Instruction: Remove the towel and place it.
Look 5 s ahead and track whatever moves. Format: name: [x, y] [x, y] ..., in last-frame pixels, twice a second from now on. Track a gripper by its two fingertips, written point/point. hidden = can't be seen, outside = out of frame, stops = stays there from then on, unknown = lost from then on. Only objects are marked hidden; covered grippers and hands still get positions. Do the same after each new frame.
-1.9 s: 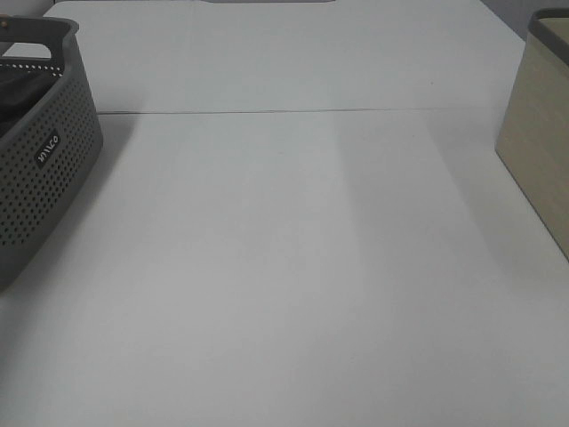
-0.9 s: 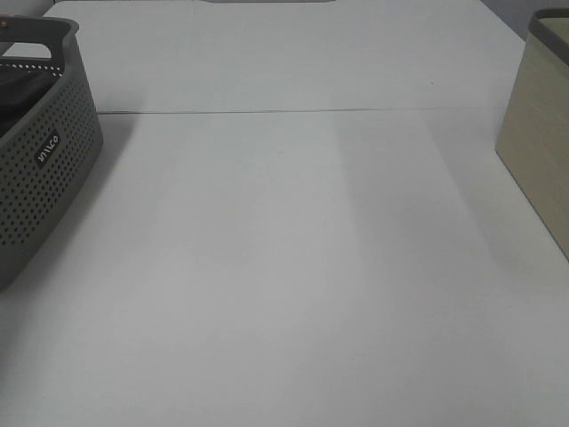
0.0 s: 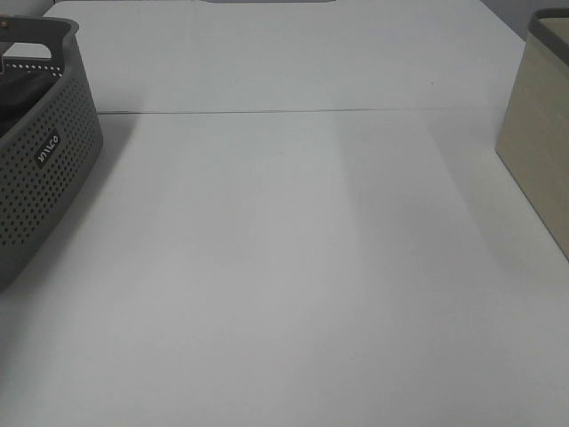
dark grey towel: [18, 93] [18, 93] [18, 92] [18, 85] [18, 76] [28, 59] [89, 80] [157, 78] [172, 79] [183, 80] [196, 84]
right gripper: outside outside outside outside outside outside outside [453, 78]/[451, 105] [319, 124]/[321, 146] [243, 152]/[247, 171] [251, 160]/[256, 179]

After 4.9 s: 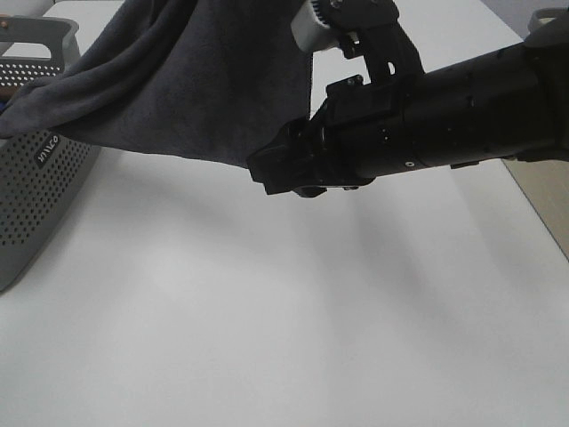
dark grey towel: [194, 82] [202, 90] [214, 103] [227, 106] [222, 58] [312, 94] [332, 107] [298, 94] [287, 88] [288, 92] [277, 79]
right gripper: [249, 159]/[253, 177] [257, 162]/[263, 183] [279, 158]/[287, 178] [312, 135]/[323, 154] outside outside outside outside outside outside outside

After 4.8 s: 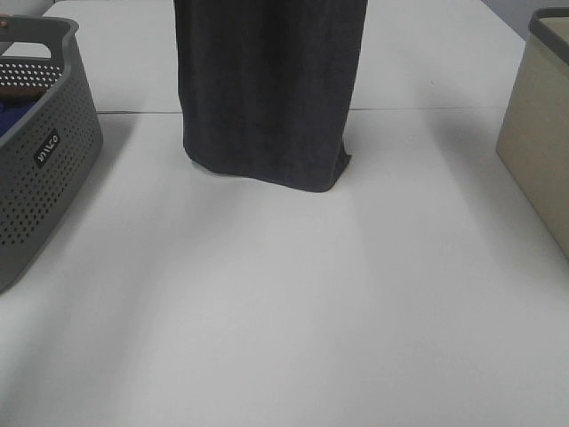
dark grey towel: [269, 89] [290, 64] [272, 62] [290, 67] [304, 71] [288, 71] [275, 72] [266, 75] [245, 83] [261, 102] [268, 100]

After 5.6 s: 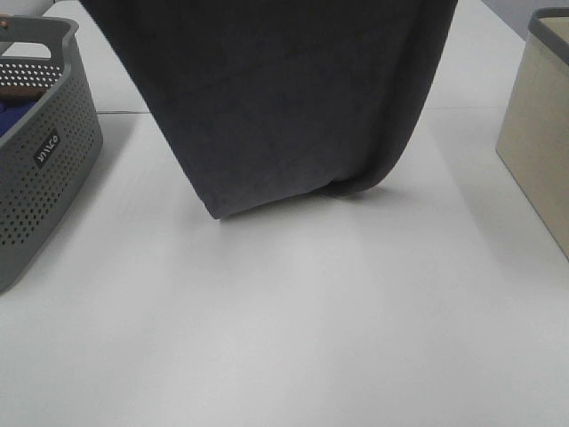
dark grey towel: [273, 91] [268, 80] [283, 77] [300, 68] [283, 66] [283, 72] [287, 74] [282, 80] [291, 95] [304, 125] [322, 206]
left gripper: outside outside outside outside outside outside outside outside outside [78, 105]/[87, 94] [77, 243]/[87, 230]
right gripper: outside outside outside outside outside outside outside outside outside [534, 31]/[543, 41] [538, 151]/[546, 166]

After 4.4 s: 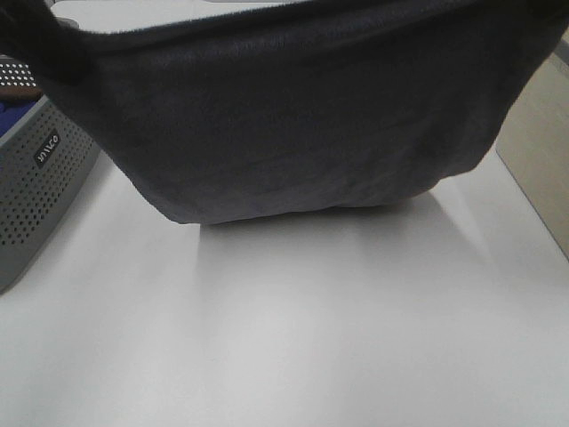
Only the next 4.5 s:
dark grey towel: [299, 107] [324, 195] [315, 249] [305, 294] [302, 309] stops
left gripper: [78, 77]/[87, 66] [78, 219]/[87, 207] [73, 337]/[86, 323] outside outside outside outside outside outside outside
right gripper: [533, 7]/[542, 16] [537, 126]/[545, 140] [545, 253]/[551, 267] outside outside outside outside outside outside outside

